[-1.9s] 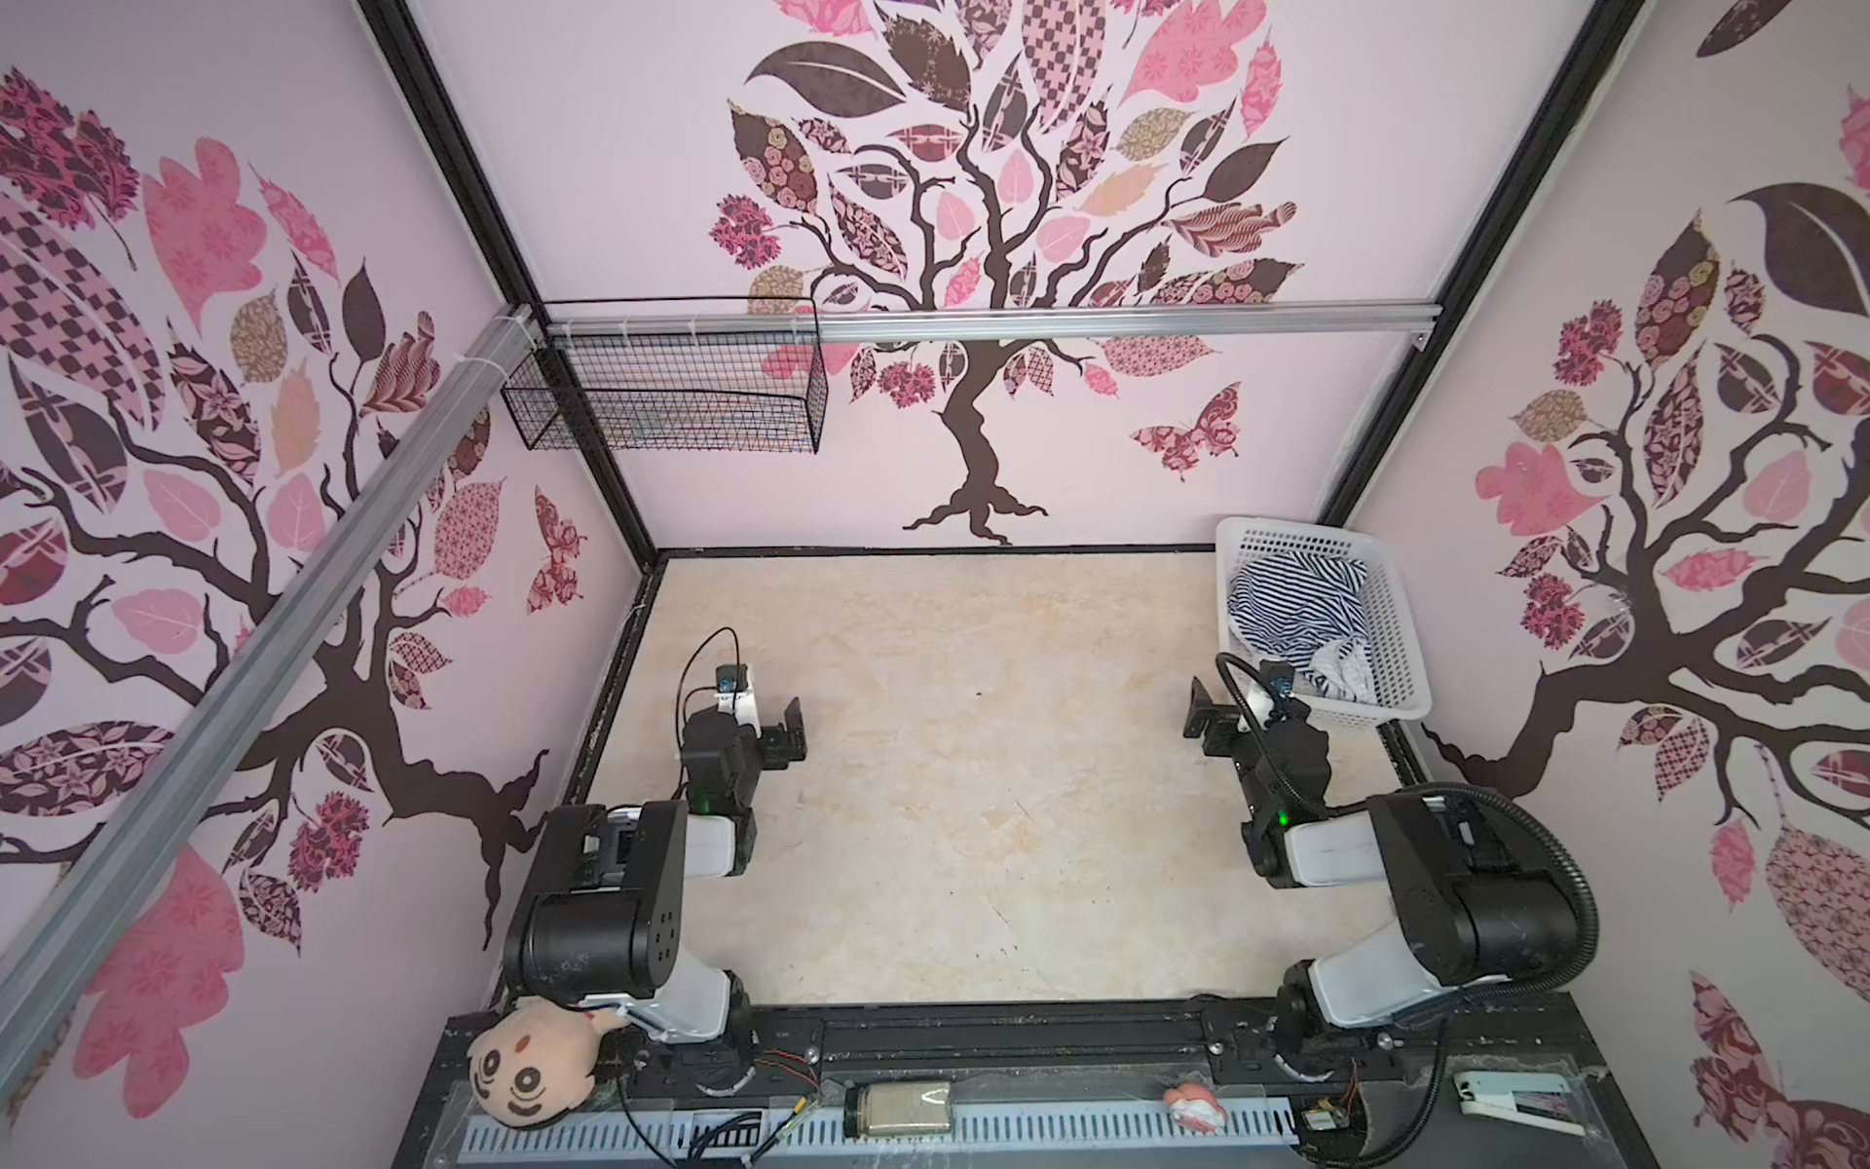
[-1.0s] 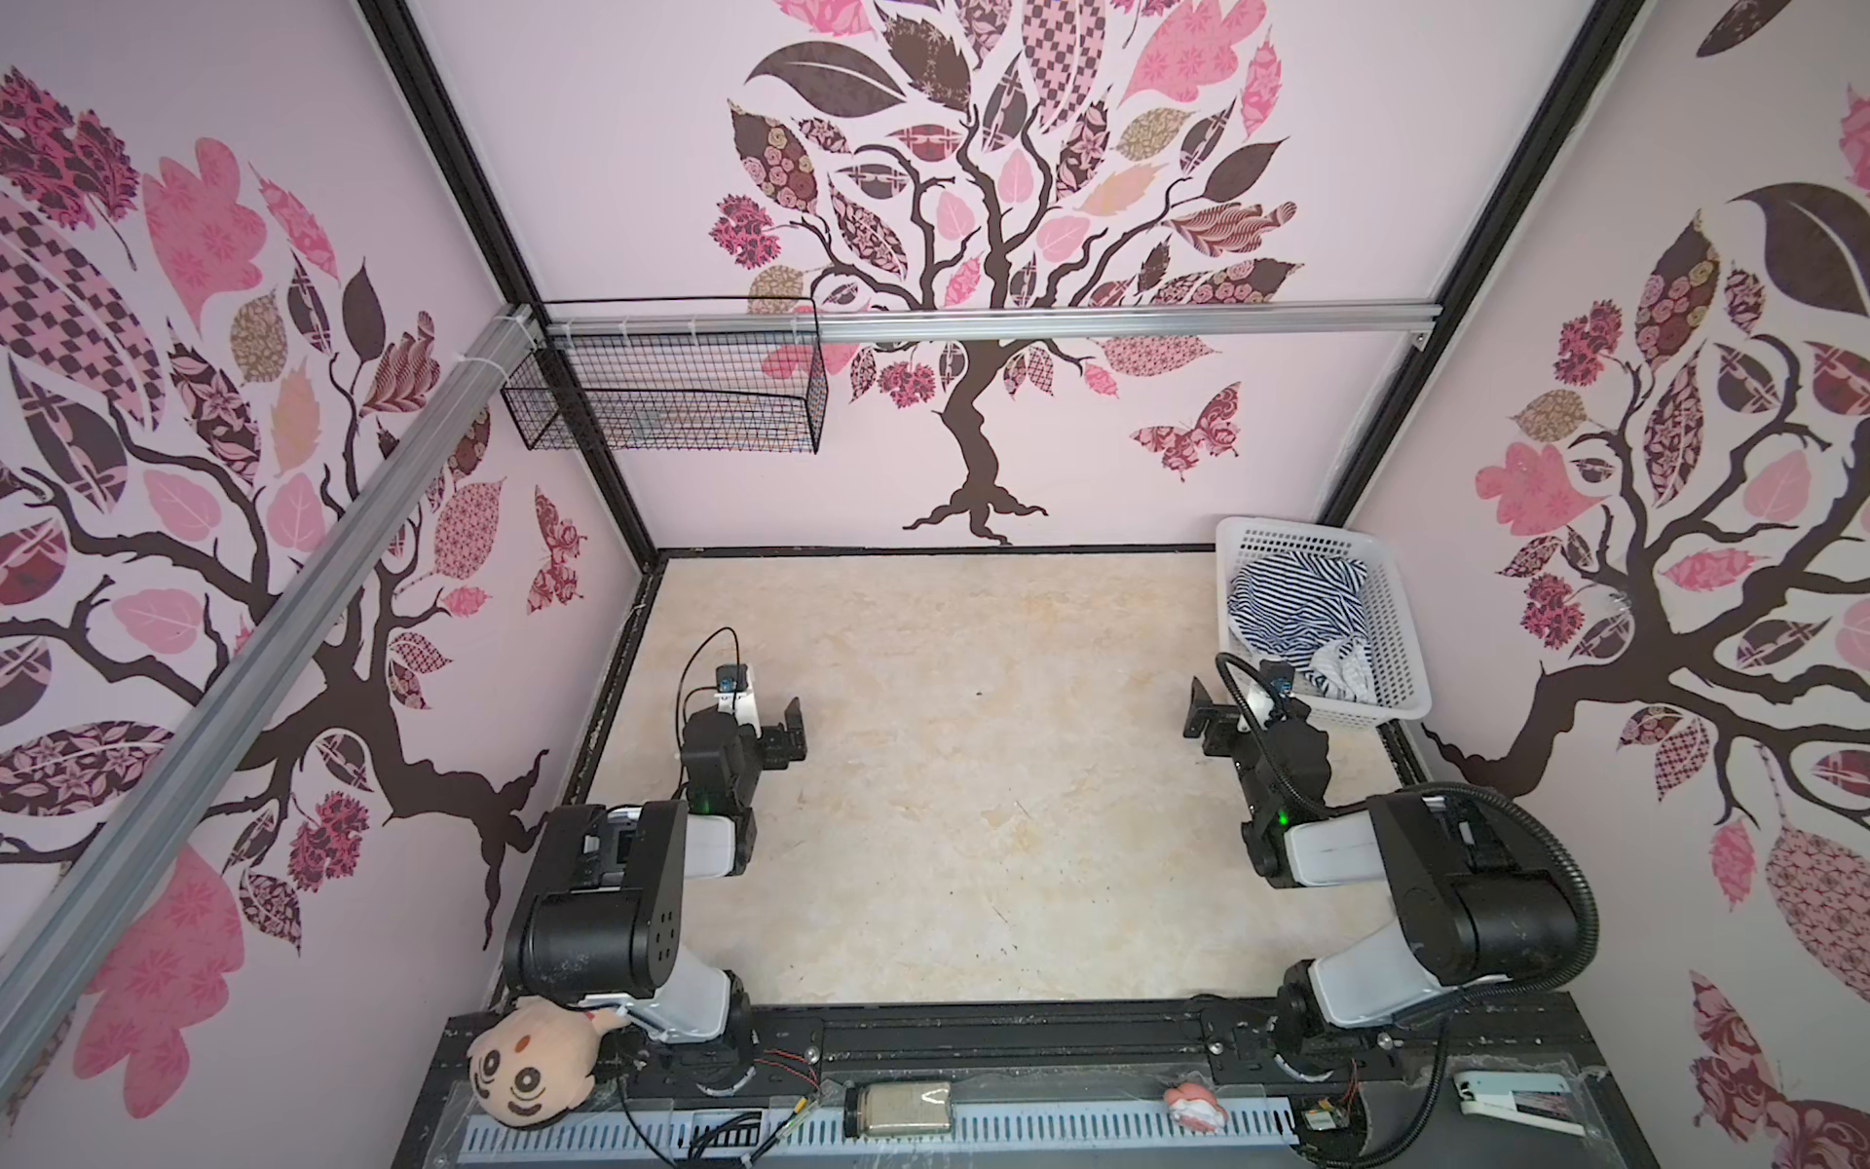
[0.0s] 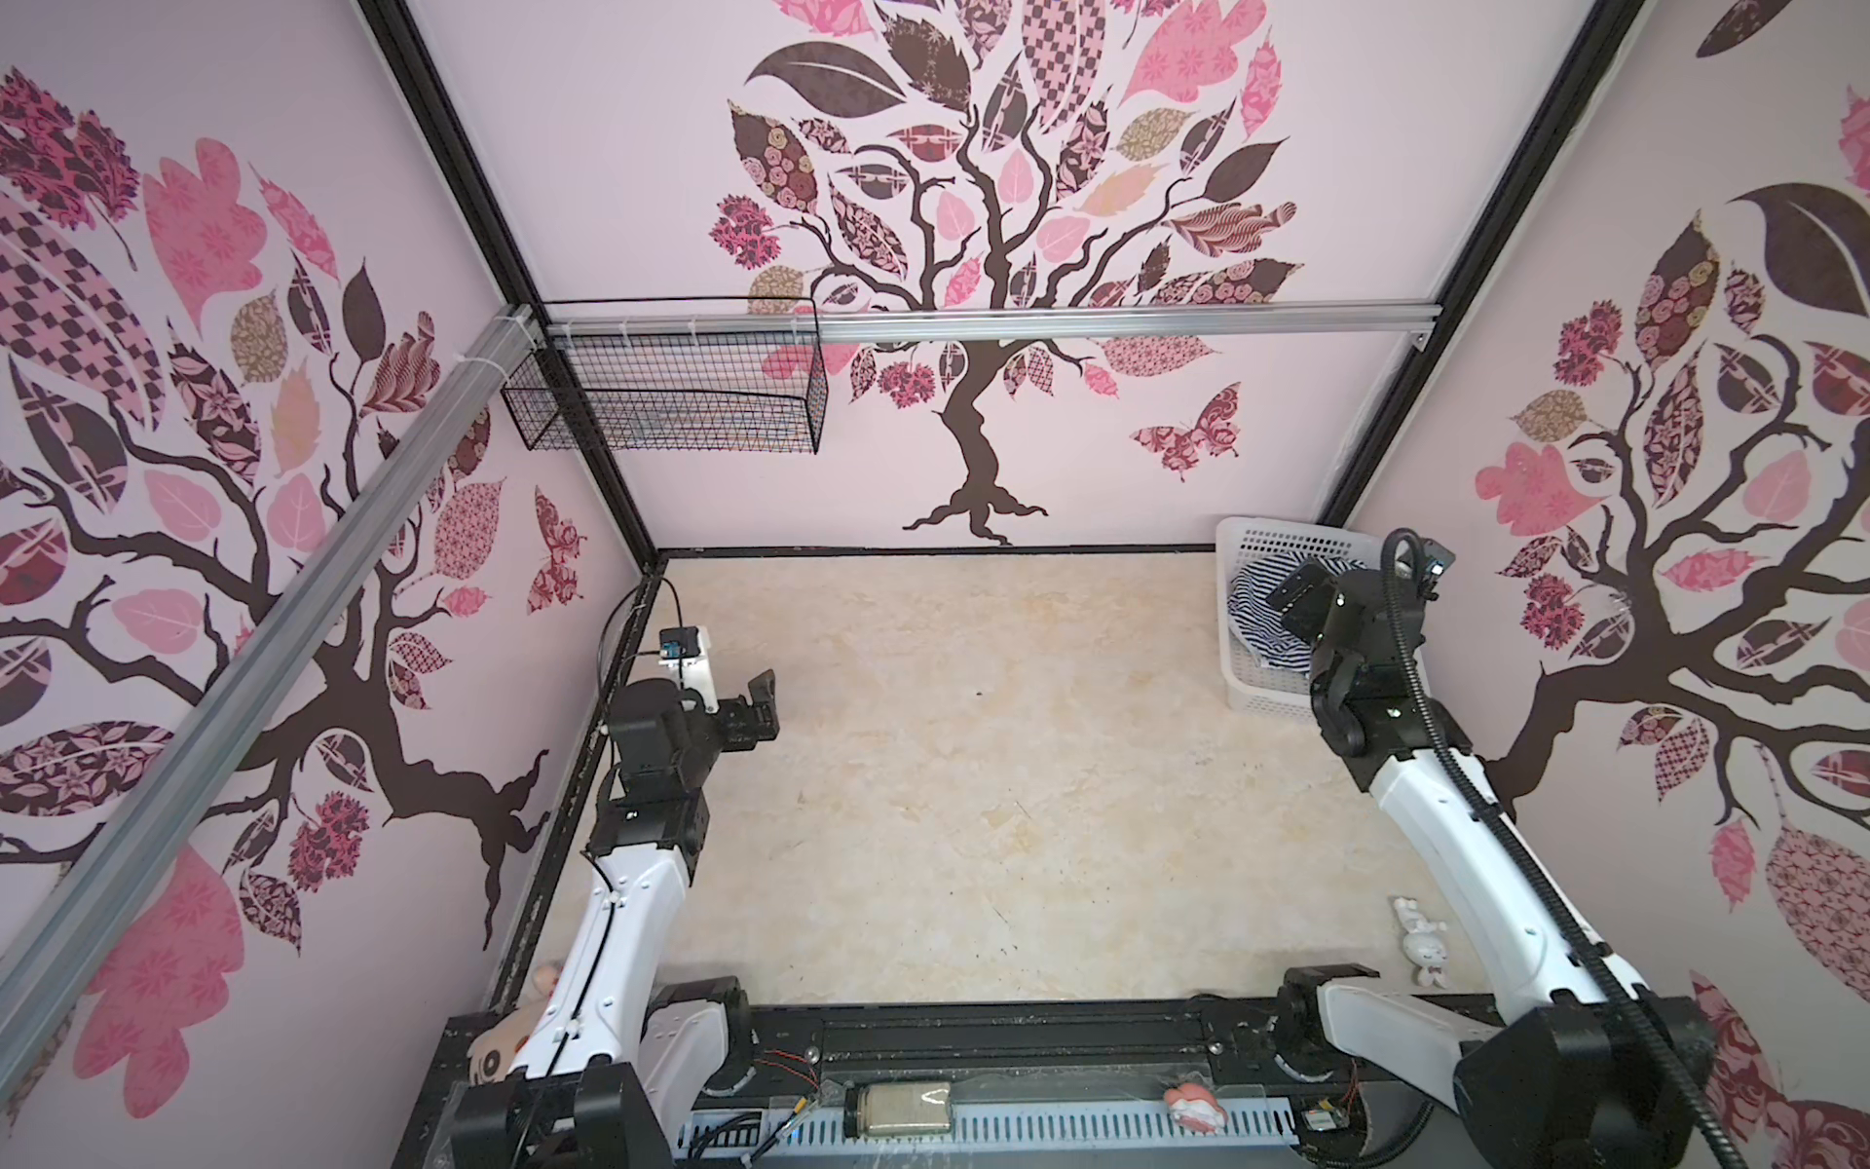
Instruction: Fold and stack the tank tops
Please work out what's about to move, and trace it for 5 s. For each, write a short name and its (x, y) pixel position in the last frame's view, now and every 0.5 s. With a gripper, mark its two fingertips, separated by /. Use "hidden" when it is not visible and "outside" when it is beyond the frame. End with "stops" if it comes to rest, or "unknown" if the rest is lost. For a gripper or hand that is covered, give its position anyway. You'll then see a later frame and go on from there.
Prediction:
navy and white striped tank top: (1300, 620) (1300, 620) (1300, 620) (1297, 620) (1312, 621) (1301, 586) (1238, 536) (1203, 587) (1138, 652) (1058, 756) (1026, 798)
left gripper: (768, 669)/(722, 675) (786, 693)/(777, 704) (807, 736)/(795, 736) (812, 739)/(798, 742) (816, 739)/(801, 742) (817, 737)/(802, 740) (812, 727)/(797, 730) (810, 726)/(795, 728) (816, 728)/(802, 734) (822, 730)/(807, 750) (873, 772)/(852, 800)
right gripper: (1274, 590)/(1306, 582) (1289, 549)/(1312, 567) (1250, 602)/(1271, 622) (1248, 608)/(1256, 620) (1271, 577)/(1278, 587) (1293, 500)/(1296, 510) (1289, 411)/(1289, 423) (1247, 495)/(1247, 505) (1111, 578)/(1113, 591) (983, 662)/(996, 685) (1015, 674)/(1034, 702)

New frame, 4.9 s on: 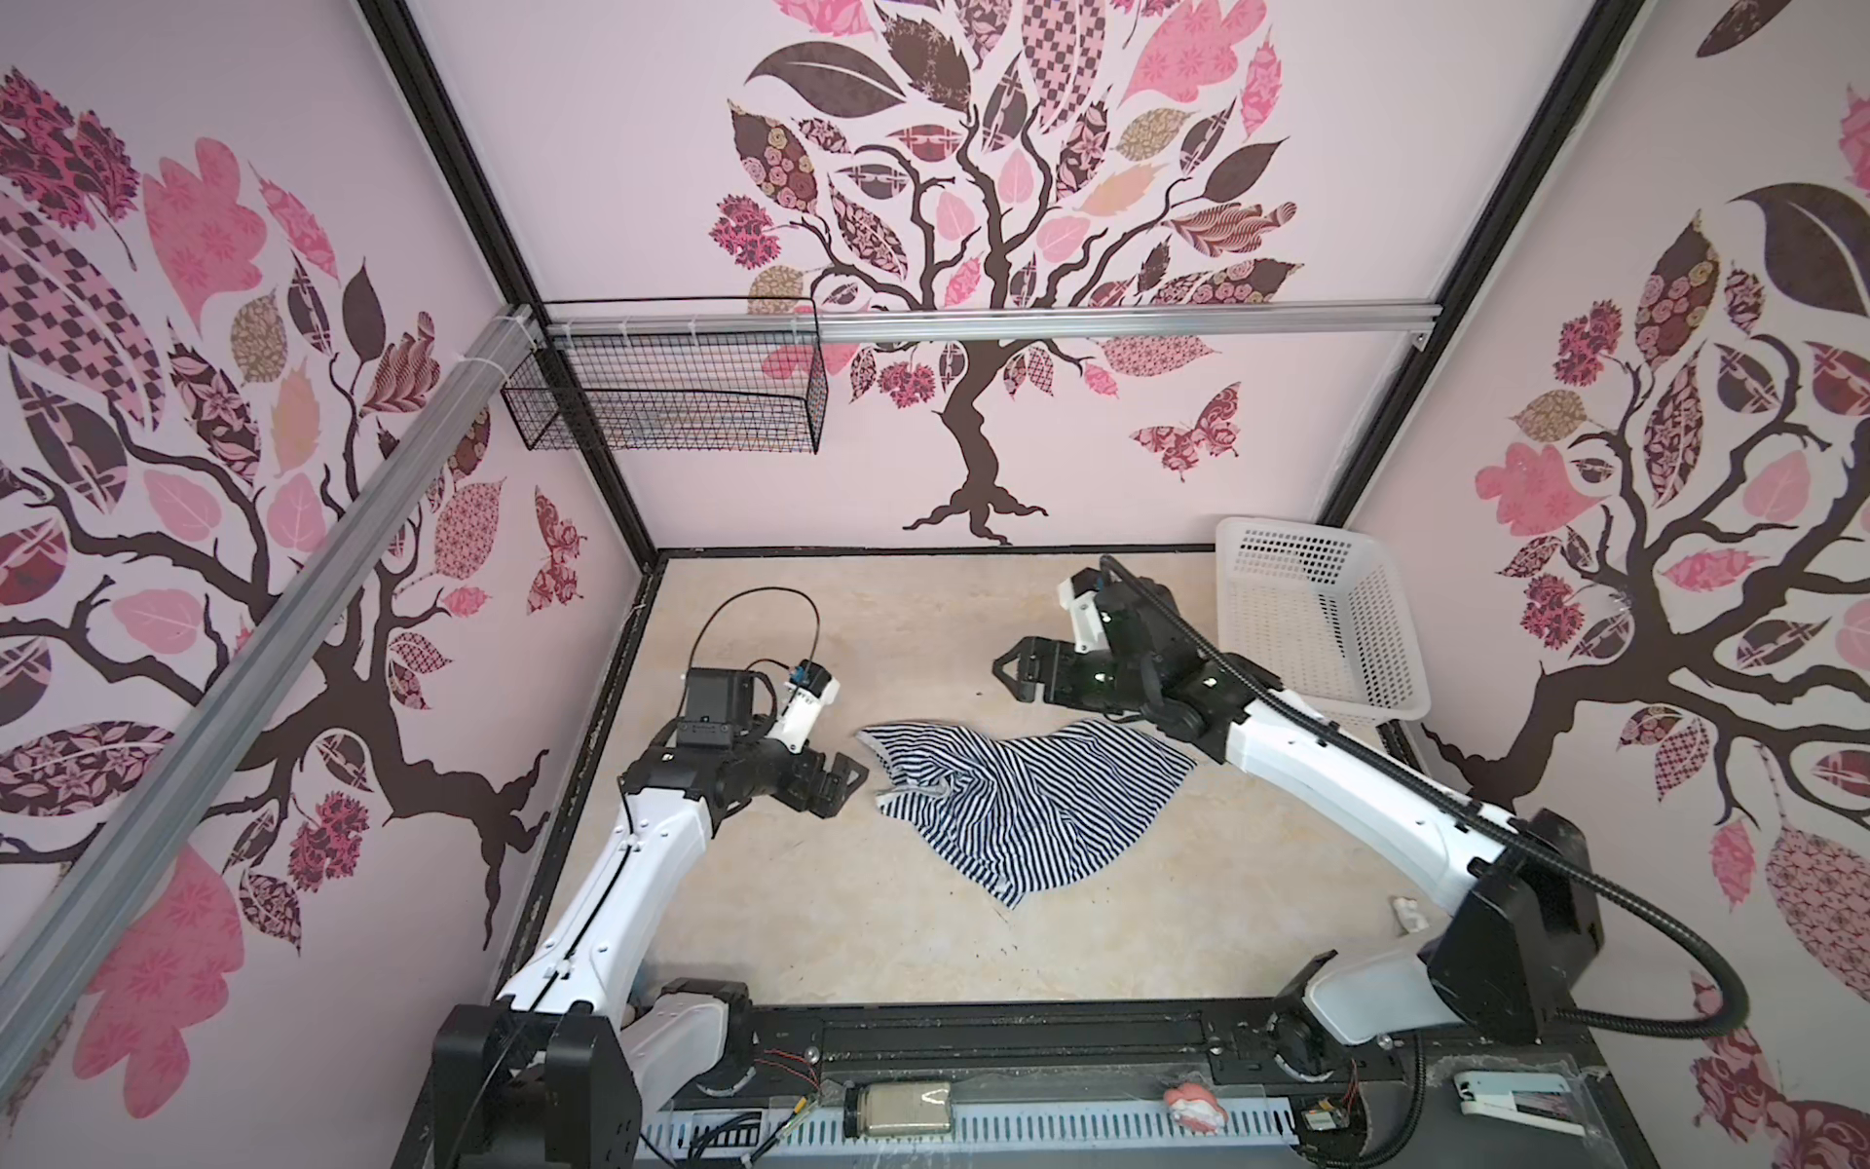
navy and white striped tank top: (1026, 798) (1026, 798) (1026, 798) (1026, 798) (1027, 793) (1031, 780) (1016, 681) (1000, 582) (971, 556) (994, 690) (1004, 721)
left gripper: (868, 769)/(847, 798) (892, 785)/(873, 811) (906, 794)/(888, 815) (901, 796)/(888, 808) (886, 784)/(881, 790) (865, 742)/(862, 748) (822, 633)/(819, 640) (779, 524)/(777, 532) (760, 521)/(757, 530) (770, 679)/(764, 692) (832, 706)/(821, 723)
right gripper: (993, 663)/(1014, 693) (1101, 715)/(1116, 740) (1169, 749)/(1181, 772) (1172, 756)/(1182, 774) (1178, 743)/(1183, 752) (1201, 701)/(1204, 710) (1189, 596)/(1192, 605) (1176, 490)/(1179, 499) (1169, 522)/(1172, 531) (1157, 715)/(1162, 724) (1158, 751)/(1166, 767)

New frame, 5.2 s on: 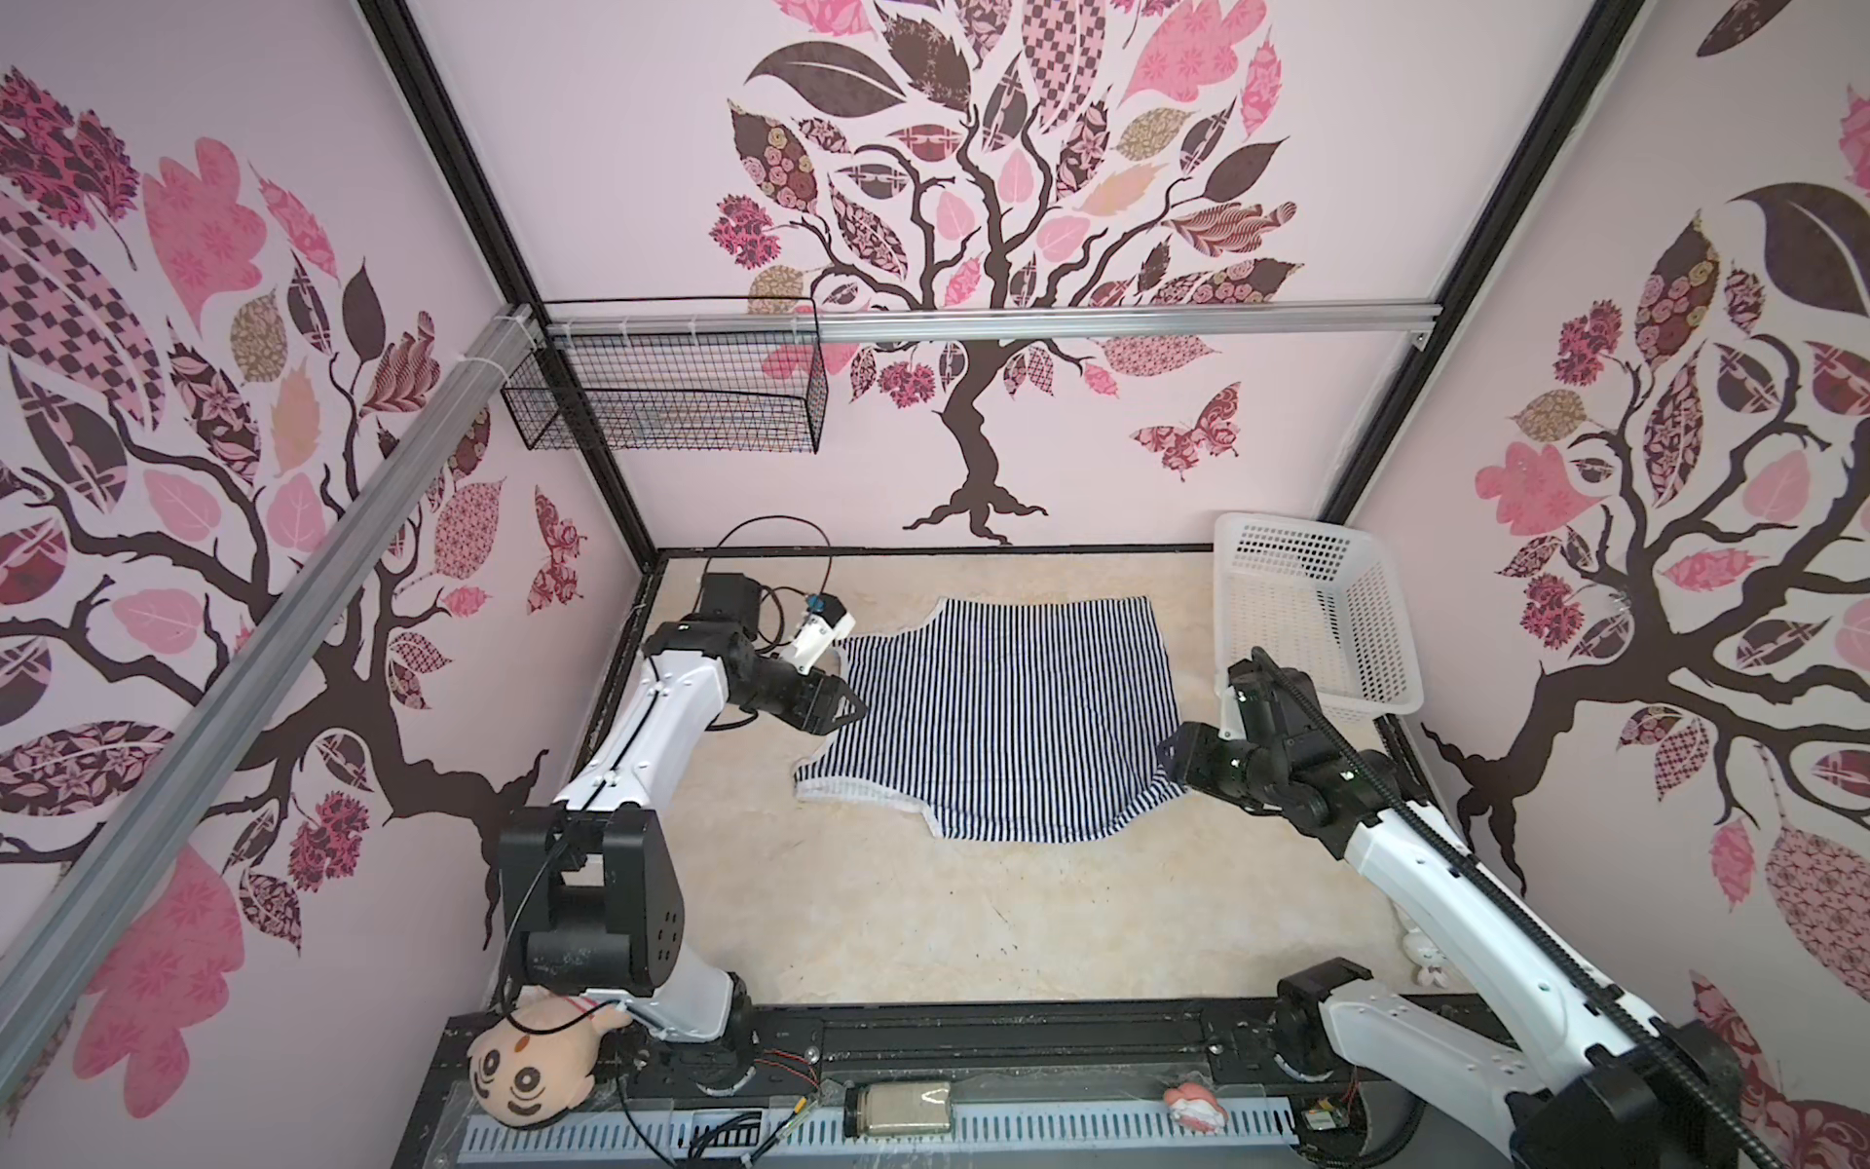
left gripper: (868, 704)/(853, 722) (877, 751)/(865, 766) (871, 760)/(862, 769) (871, 759)/(862, 768) (870, 756)/(861, 766) (864, 748)/(854, 762) (862, 744)/(847, 761) (848, 761)/(834, 775) (819, 769)/(807, 781) (846, 682)/(835, 700) (875, 637)/(865, 652)
right gripper: (1160, 751)/(1169, 772) (1154, 757)/(1163, 774) (1163, 763)/(1169, 774) (1175, 781)/(1181, 790) (1191, 818)/(1197, 828) (1194, 848)/(1202, 862) (1164, 837)/(1177, 856) (1135, 829)/(1149, 846) (1119, 801)/(1131, 819) stops

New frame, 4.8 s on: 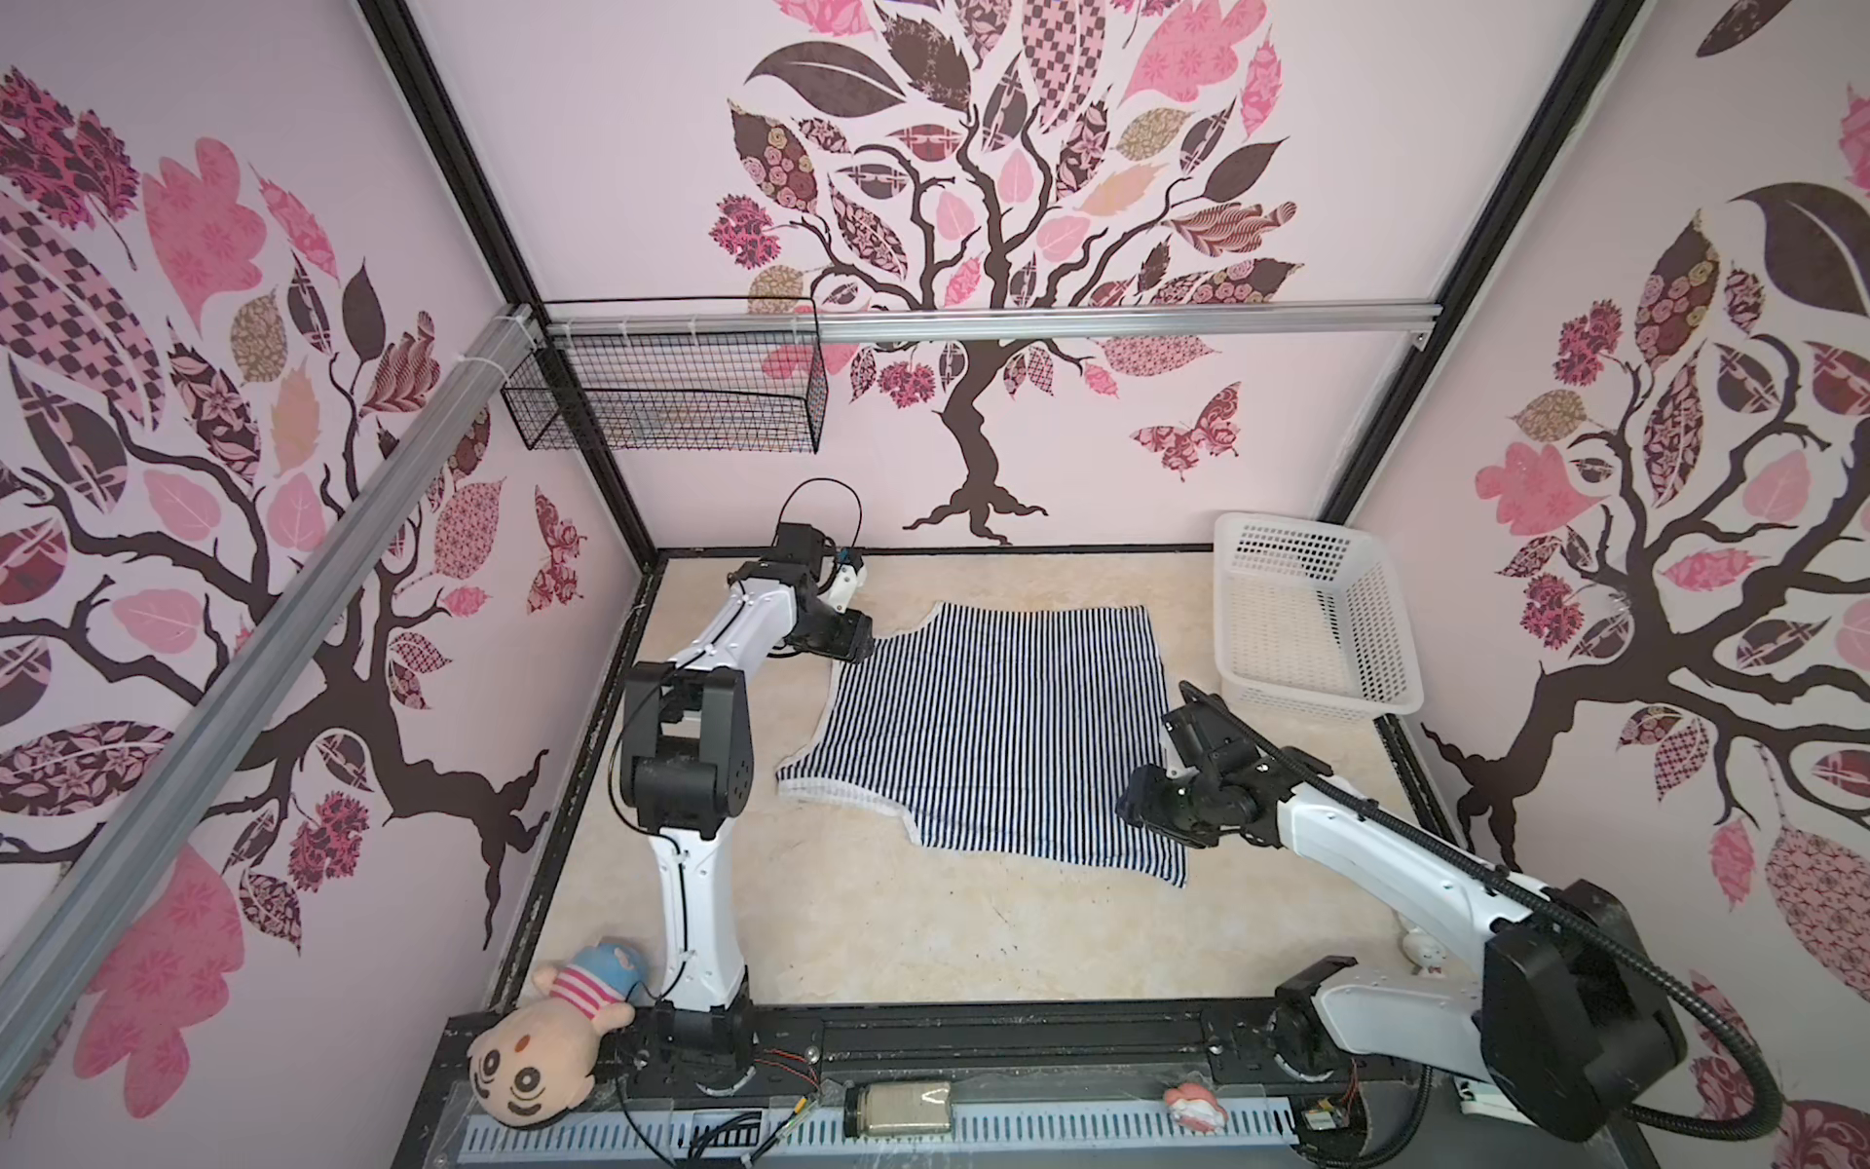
left gripper: (874, 640)/(862, 660) (877, 634)/(868, 643) (855, 642)/(846, 653) (833, 650)/(824, 664) (823, 673)/(812, 694) (827, 760)/(809, 786) (888, 824)/(868, 842) (910, 824)/(895, 837) (922, 831)/(909, 843) (928, 840)/(919, 852) (926, 844)/(920, 853)
right gripper: (1119, 804)/(1134, 824) (1116, 812)/(1131, 830) (1108, 809)/(1123, 826) (1101, 805)/(1115, 822) (1118, 797)/(1133, 819) (1140, 825)/(1155, 848) (1145, 850)/(1160, 871) (1155, 858)/(1167, 876) stops

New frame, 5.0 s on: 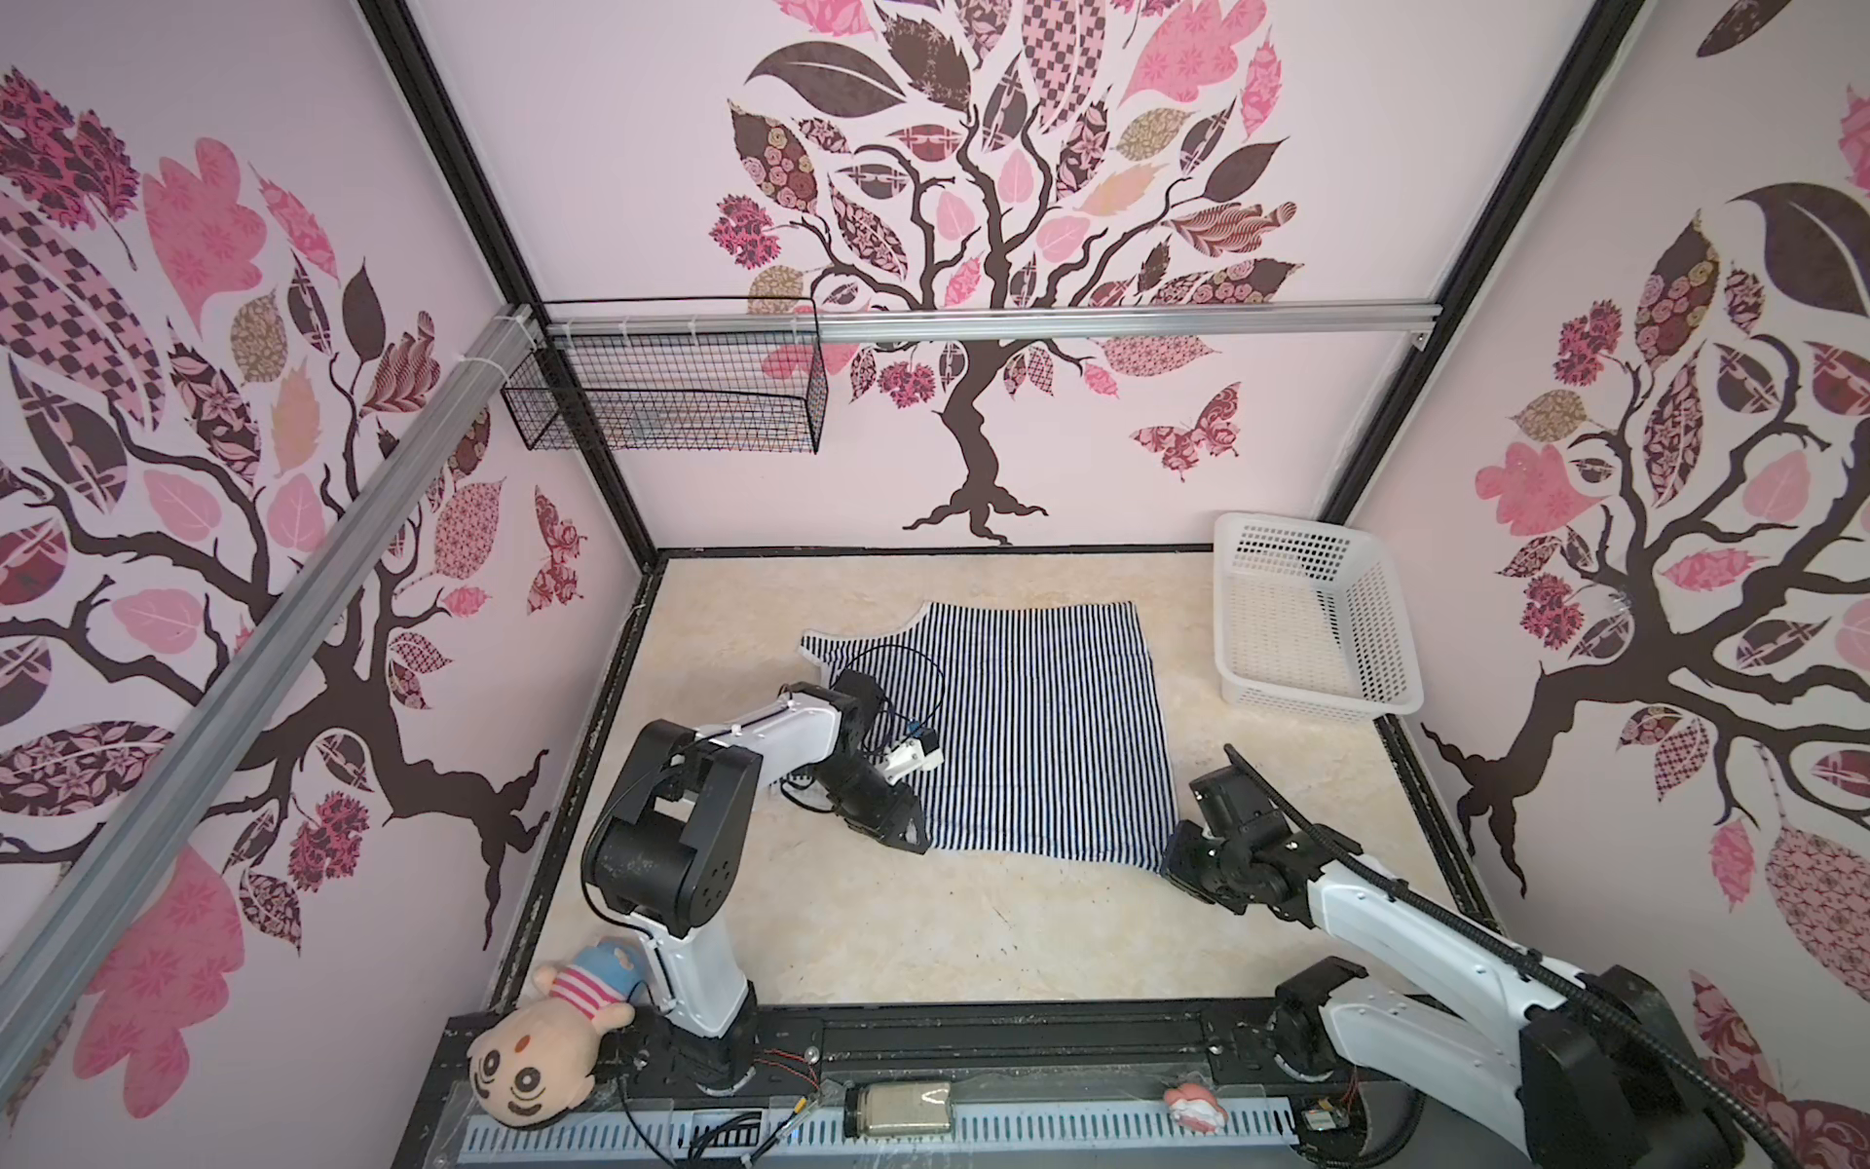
left gripper: (926, 845)/(920, 853) (924, 833)/(918, 842) (923, 809)/(917, 818) (923, 775)/(917, 784) (925, 753)/(919, 762) (929, 732)/(923, 740) (927, 730)/(921, 739) (924, 728)/(918, 737) (928, 718)/(920, 726) (934, 719)/(925, 727) (945, 724)/(934, 735)
right gripper: (1166, 862)/(1172, 874) (1164, 841)/(1170, 851) (1166, 812)/(1171, 821) (1161, 777)/(1166, 786) (1151, 748)/(1157, 756) (1147, 729)/(1152, 738) (1143, 720)/(1149, 729) (1135, 716)/(1141, 725) (1131, 703)/(1140, 717) (1136, 706)/(1147, 721) (1144, 722)/(1156, 740)

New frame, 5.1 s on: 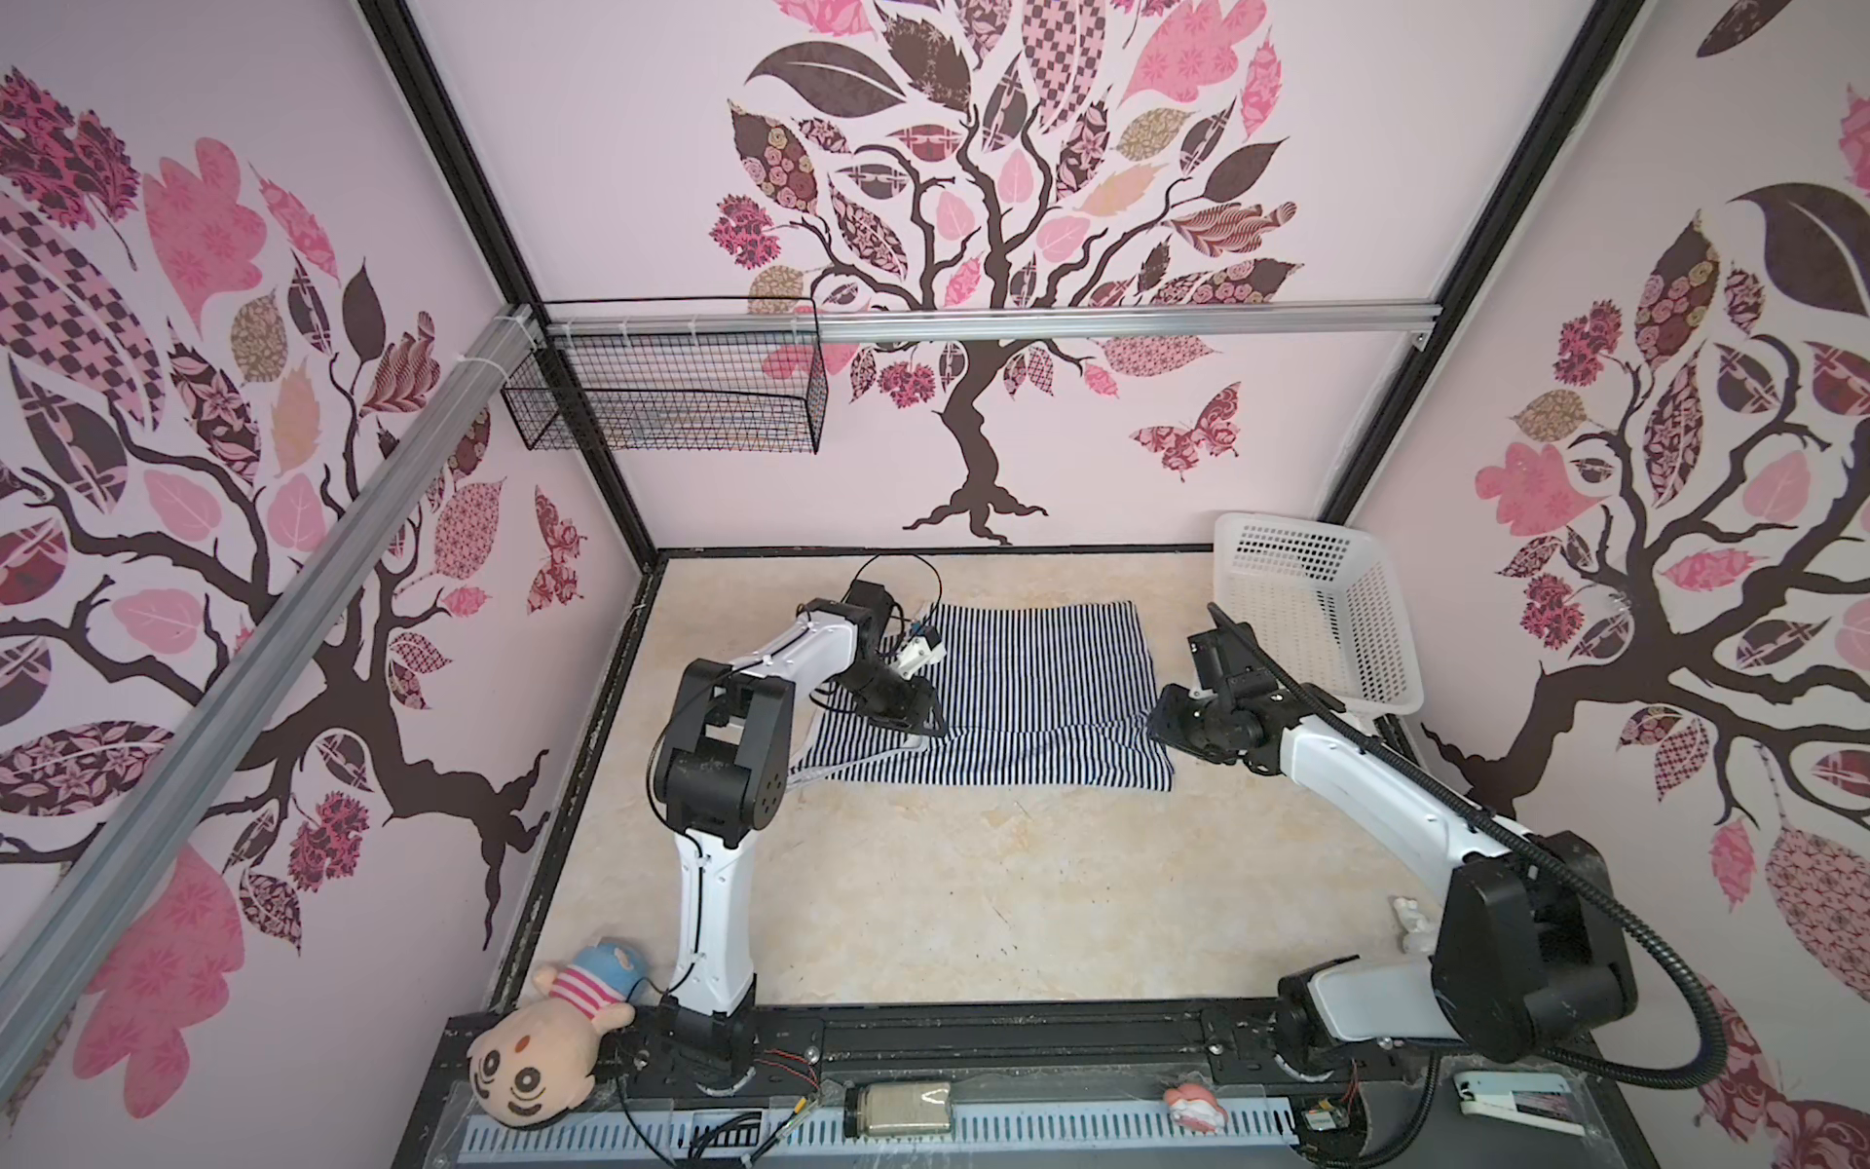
left gripper: (947, 725)/(935, 736) (940, 727)/(931, 736) (933, 721)/(924, 729) (925, 708)/(917, 717) (920, 698)/(912, 707) (920, 699)/(911, 708) (919, 700)/(910, 709) (917, 701)/(909, 710) (917, 701)/(909, 710) (917, 701)/(909, 710) (906, 687)/(888, 698)
right gripper: (1145, 725)/(1157, 742) (1143, 731)/(1155, 749) (1142, 737)/(1154, 755) (1142, 744)/(1153, 759) (1138, 743)/(1147, 755) (1125, 716)/(1137, 727) (1127, 710)/(1137, 719) stops

